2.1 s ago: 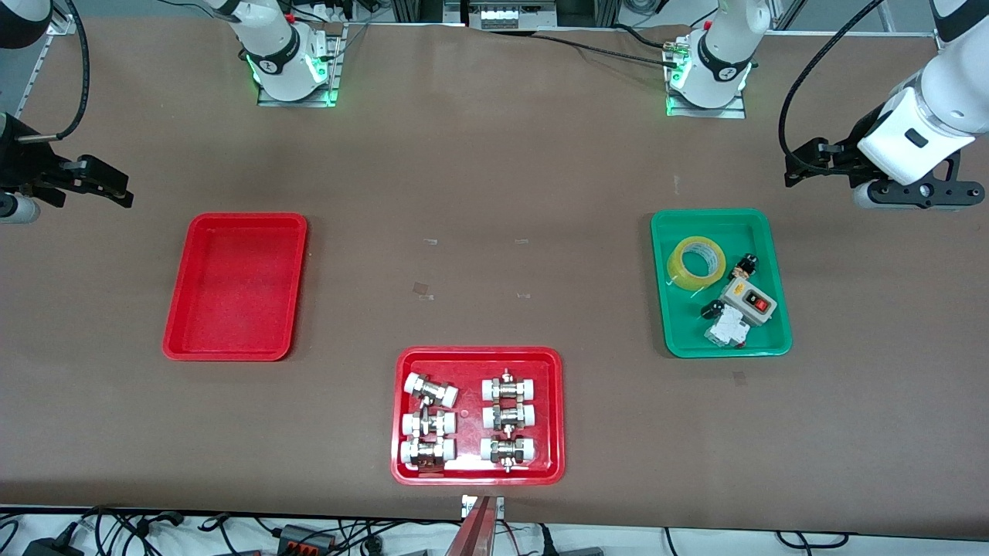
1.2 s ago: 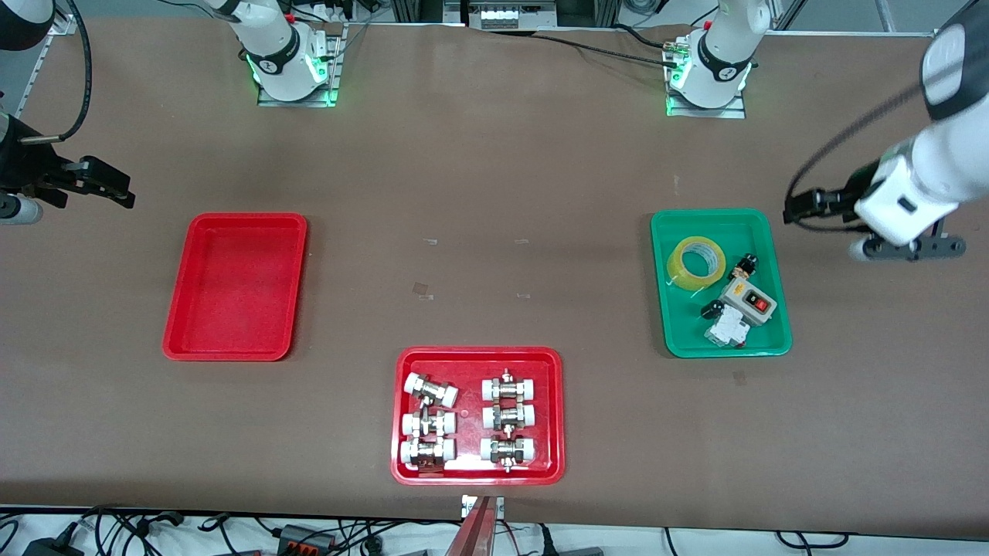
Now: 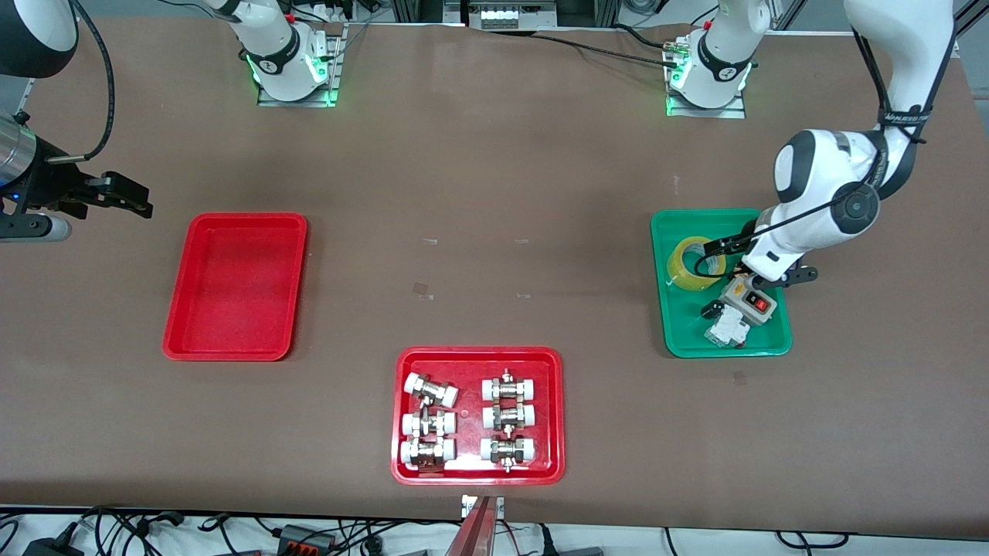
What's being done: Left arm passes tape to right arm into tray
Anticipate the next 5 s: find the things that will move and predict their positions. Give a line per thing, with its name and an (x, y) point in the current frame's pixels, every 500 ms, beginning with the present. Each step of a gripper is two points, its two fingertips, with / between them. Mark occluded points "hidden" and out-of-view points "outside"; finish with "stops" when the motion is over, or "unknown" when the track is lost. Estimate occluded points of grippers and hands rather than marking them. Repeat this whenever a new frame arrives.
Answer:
yellow tape roll: (697, 264) (697, 264) (697, 264) (698, 262) (706, 249) (704, 221) (621, 222) (500, 229) (440, 236) (394, 253) (375, 262)
robot's left gripper: (708, 253)/(746, 246) (704, 259)/(733, 252) (706, 258)/(722, 254) (710, 256)/(719, 254) (734, 245)/(744, 242) (747, 218)/(759, 217) (650, 212)/(661, 210) (511, 215)/(521, 211) (453, 220)/(461, 214) (404, 237)/(411, 231) (384, 245)/(389, 238)
robot's right gripper: (87, 213)/(147, 213) (87, 213)/(147, 213) (89, 213)/(148, 213) (90, 212)/(149, 212) (90, 212)/(149, 211) (89, 211)/(148, 211) (86, 212)/(145, 212) (80, 211)/(138, 212) (88, 213)/(145, 214) (186, 240)/(228, 235) (292, 258)/(326, 241)

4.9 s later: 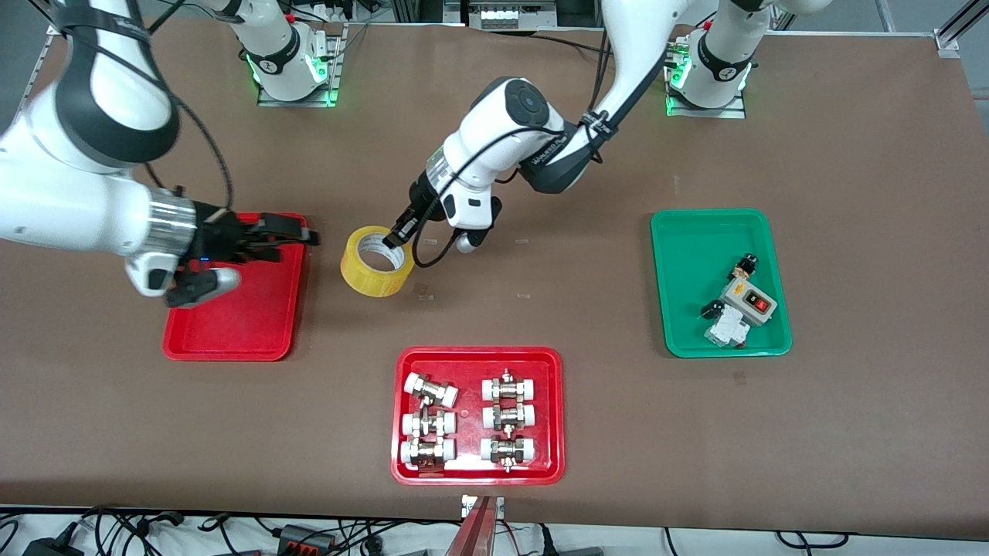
yellow tape roll: (376, 261) (369, 267) (370, 268) (370, 268) (371, 269) (371, 269) (371, 269) (371, 269) (360, 271) (299, 287) (256, 277)
robot's left gripper: (387, 244)/(392, 237) (378, 250)/(382, 243) (377, 250)/(382, 243) (377, 250)/(382, 243) (378, 251)/(382, 243) (378, 251)/(382, 243) (378, 263)/(390, 242) (395, 273)/(420, 243) (442, 259)/(479, 233) (547, 244)/(597, 229) (638, 208)/(697, 200)
robot's right gripper: (279, 256)/(313, 241) (315, 289)/(343, 262) (323, 297)/(348, 266) (333, 300)/(356, 269) (344, 296)/(365, 266) (352, 290)/(364, 272) (354, 290)/(366, 272) (354, 290)/(366, 272) (344, 291)/(358, 273) (278, 304)/(293, 291) (219, 284)/(229, 280)

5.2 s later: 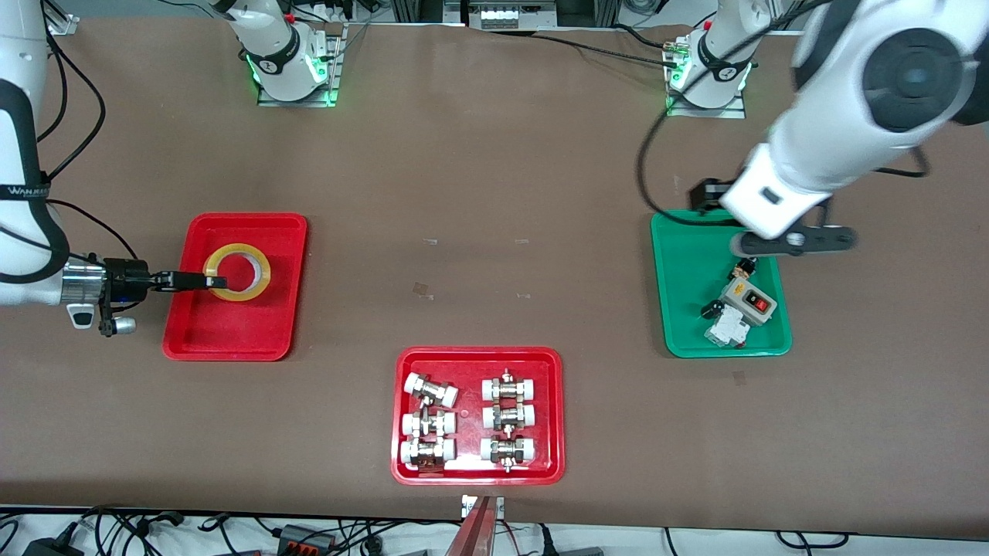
robot's left gripper: (699, 209)/(761, 205) (753, 208)/(817, 208) (813, 217)/(876, 221) (830, 218)/(893, 220) (837, 207)/(899, 208) (842, 192)/(906, 193) (836, 191)/(900, 194) stops
robot's right gripper: (217, 283)/(226, 282) (222, 284)/(229, 284) (219, 290)/(226, 290) (225, 294)/(231, 292) (214, 296)/(226, 291) (199, 295)/(218, 285) (169, 300)/(202, 287) (136, 262)/(188, 262) (45, 239)/(109, 243) (30, 249)/(97, 253) (29, 236)/(97, 238)

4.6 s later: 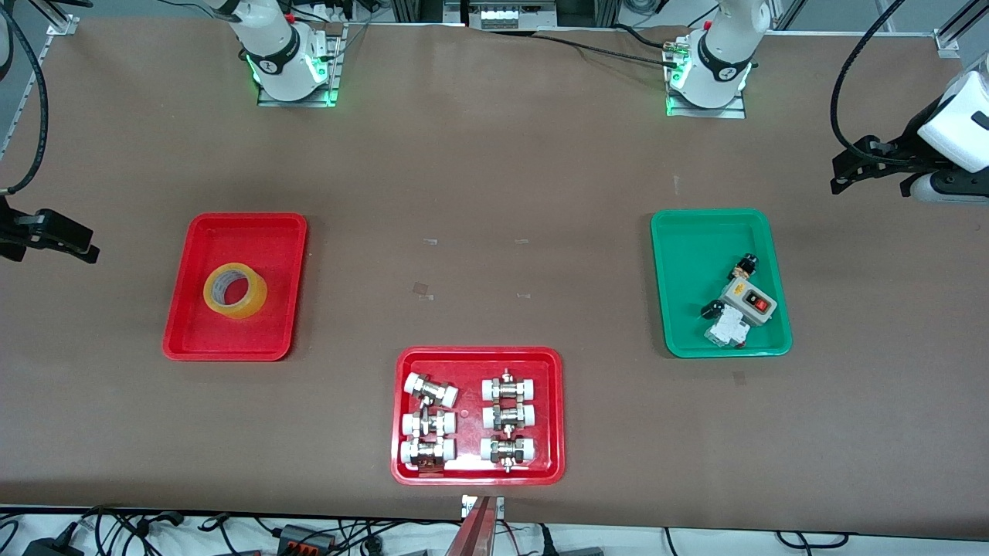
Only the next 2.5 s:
robot's right gripper: (25, 254)/(93, 256) (37, 224)/(103, 226) (63, 203)/(125, 204) (62, 201)/(124, 203) (59, 199)/(121, 201) (55, 192)/(118, 194)

